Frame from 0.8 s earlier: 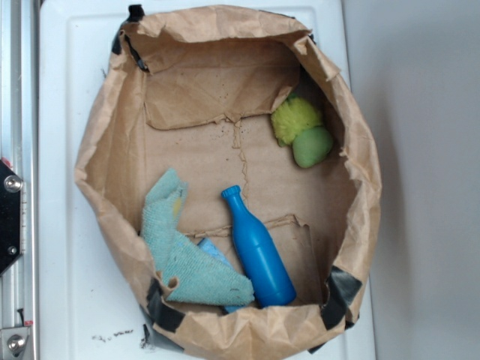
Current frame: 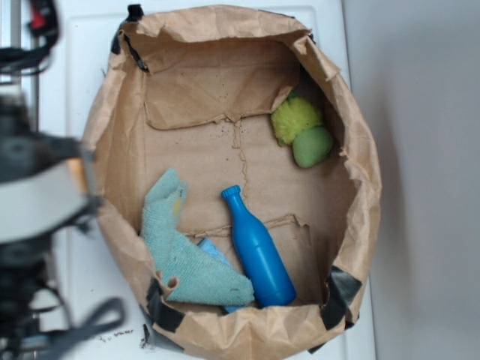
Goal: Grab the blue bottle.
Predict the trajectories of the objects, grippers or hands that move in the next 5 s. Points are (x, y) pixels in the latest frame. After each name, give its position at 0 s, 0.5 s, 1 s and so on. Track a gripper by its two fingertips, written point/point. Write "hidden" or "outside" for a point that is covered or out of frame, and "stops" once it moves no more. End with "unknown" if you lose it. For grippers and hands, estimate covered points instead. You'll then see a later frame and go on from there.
blue plastic bottle: (260, 251) (260, 251) (260, 251) (262, 251) (266, 250) (266, 251) (256, 264) (246, 265) (256, 267) (266, 270) (269, 274)
teal cloth: (187, 254) (187, 254) (187, 254) (187, 254) (187, 254) (186, 255) (181, 261) (174, 265) (175, 268) stops
black robot gripper: (89, 154)/(95, 206) (202, 179)/(198, 231) (248, 201)/(237, 251) (265, 211)/(252, 259) (276, 213)/(263, 259) (281, 218)/(268, 262) (261, 236)/(248, 278) (237, 244)/(224, 285) (253, 246)/(236, 285) (270, 249)/(250, 286) (276, 254)/(256, 290)

